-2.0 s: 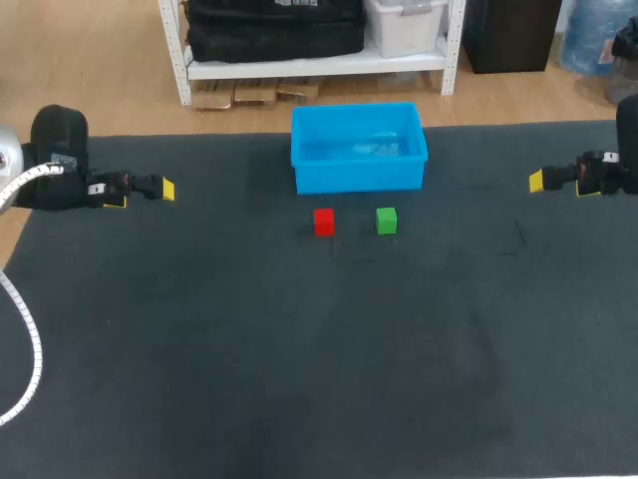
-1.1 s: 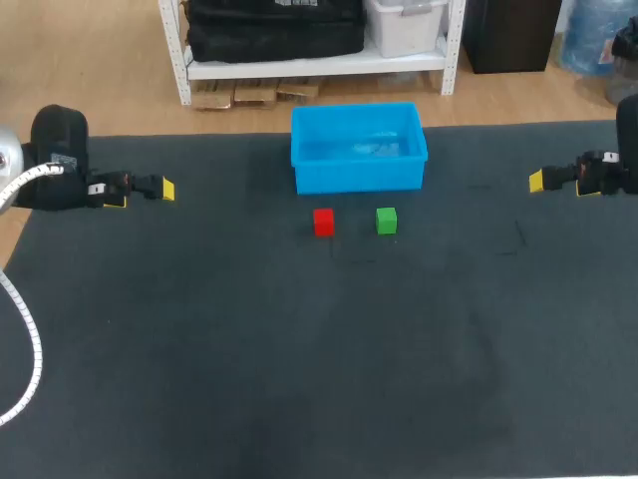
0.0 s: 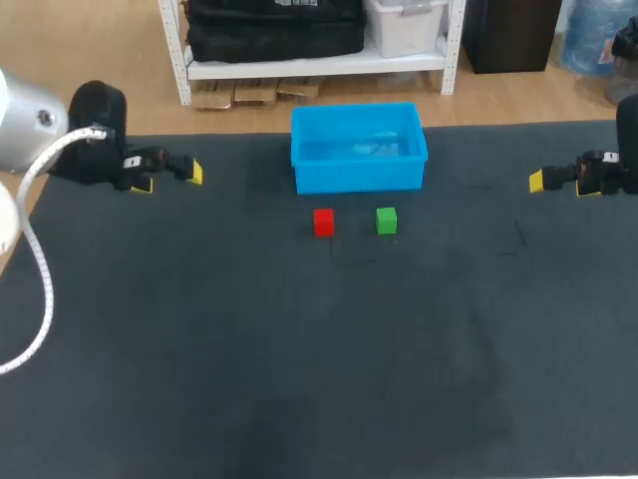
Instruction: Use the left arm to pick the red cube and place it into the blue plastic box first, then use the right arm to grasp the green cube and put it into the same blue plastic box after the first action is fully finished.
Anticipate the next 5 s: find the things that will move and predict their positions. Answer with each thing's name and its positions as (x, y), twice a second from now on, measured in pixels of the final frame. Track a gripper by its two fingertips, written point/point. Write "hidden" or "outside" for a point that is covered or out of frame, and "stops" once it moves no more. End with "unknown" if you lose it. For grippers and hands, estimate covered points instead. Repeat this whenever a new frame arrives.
robot's left gripper: (149, 188)/(195, 180) (174, 180)/(222, 172) (203, 175)/(254, 167) (219, 167)/(272, 161) (231, 162)/(286, 158) (245, 160)/(300, 157) (257, 159)/(312, 159) (247, 158)/(300, 160) (247, 164)/(301, 164) (281, 173)/(336, 170) (294, 181)/(350, 177)

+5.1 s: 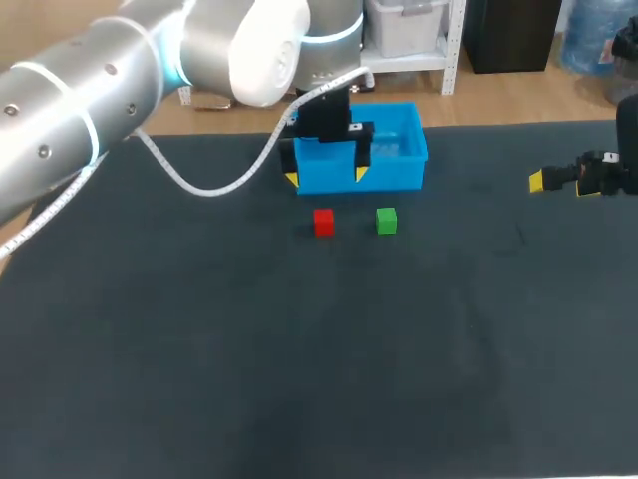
red cube: (323, 223) (323, 223) (323, 223) (323, 223) (323, 223) (323, 223) (323, 223) (323, 223) (323, 220) (321, 205) (320, 191)
robot's left gripper: (296, 182)/(351, 178) (292, 193)/(346, 189) (292, 204)/(347, 202) (296, 216)/(349, 215) (294, 219)/(346, 218) (295, 224)/(346, 222) (294, 227)/(345, 225) (304, 229)/(335, 228) (310, 228)/(327, 228) (302, 219)/(320, 219) (309, 196)/(327, 197)

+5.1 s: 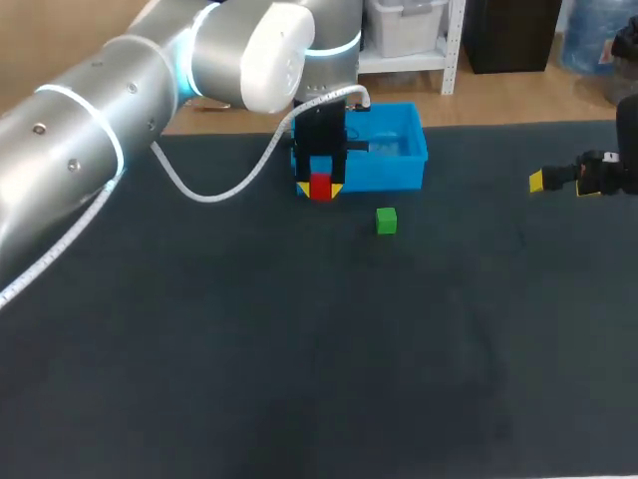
red cube: (320, 188) (313, 167) (307, 146) (307, 115) (315, 96) (323, 85) (330, 77) (335, 73) (336, 83) (337, 98) (337, 111)
robot's left gripper: (309, 193)/(327, 194) (298, 173)/(317, 176) (297, 149)/(316, 153) (299, 115)/(318, 118) (310, 102)/(328, 103) (321, 83)/(339, 84) (329, 75)/(347, 77) (330, 78)/(347, 79) (330, 85)/(347, 86) (332, 102)/(348, 102) (331, 118)/(347, 117)

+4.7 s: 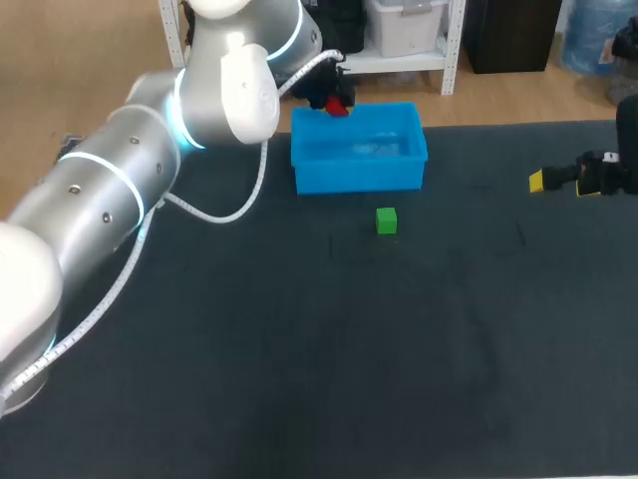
red cube: (337, 105) (337, 115) (338, 147) (339, 166) stops
robot's left gripper: (331, 110)/(347, 109) (330, 119)/(347, 118) (315, 118)/(360, 115) (310, 103)/(356, 101) (297, 91)/(344, 90) (289, 91)/(336, 91) (278, 102)/(323, 105) (261, 129)/(303, 135) (247, 146)/(285, 155) (237, 164)/(274, 174) (234, 170)/(272, 180)

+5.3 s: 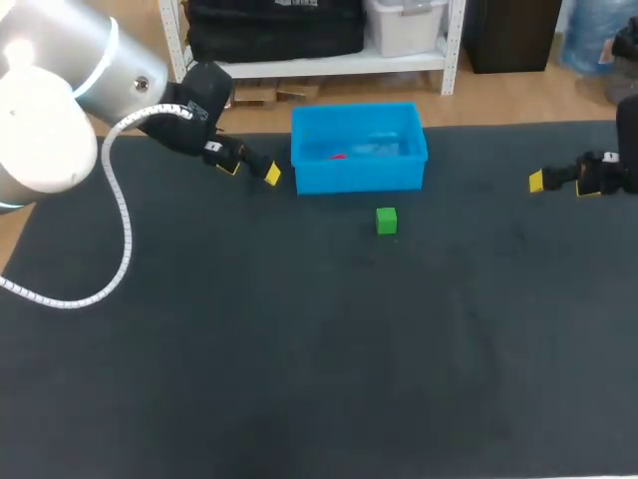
robot's right gripper: (533, 188)/(577, 192) (533, 188)/(577, 191) (520, 186)/(565, 188) (486, 165)/(534, 168) (449, 165)/(498, 165) (422, 163)/(474, 162) (396, 159)/(449, 156) (376, 153)/(431, 147) (370, 156)/(425, 149) (367, 162)/(423, 156) (366, 173)/(420, 167)

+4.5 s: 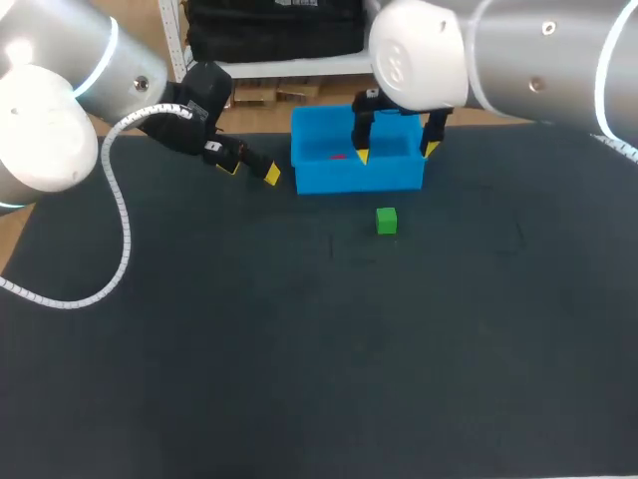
green cube: (386, 221) (386, 221) (386, 221) (386, 221) (386, 221) (386, 221) (386, 221) (386, 221) (386, 221) (387, 202) (388, 184)
robot's right gripper: (367, 162)/(423, 156) (366, 173)/(420, 167) (363, 184)/(417, 179) (362, 197)/(415, 193) (359, 211)/(412, 206) (362, 219)/(415, 216) (363, 226)/(415, 223) (361, 230)/(413, 226) (378, 230)/(395, 229) (377, 217)/(395, 215) (379, 194)/(397, 192)

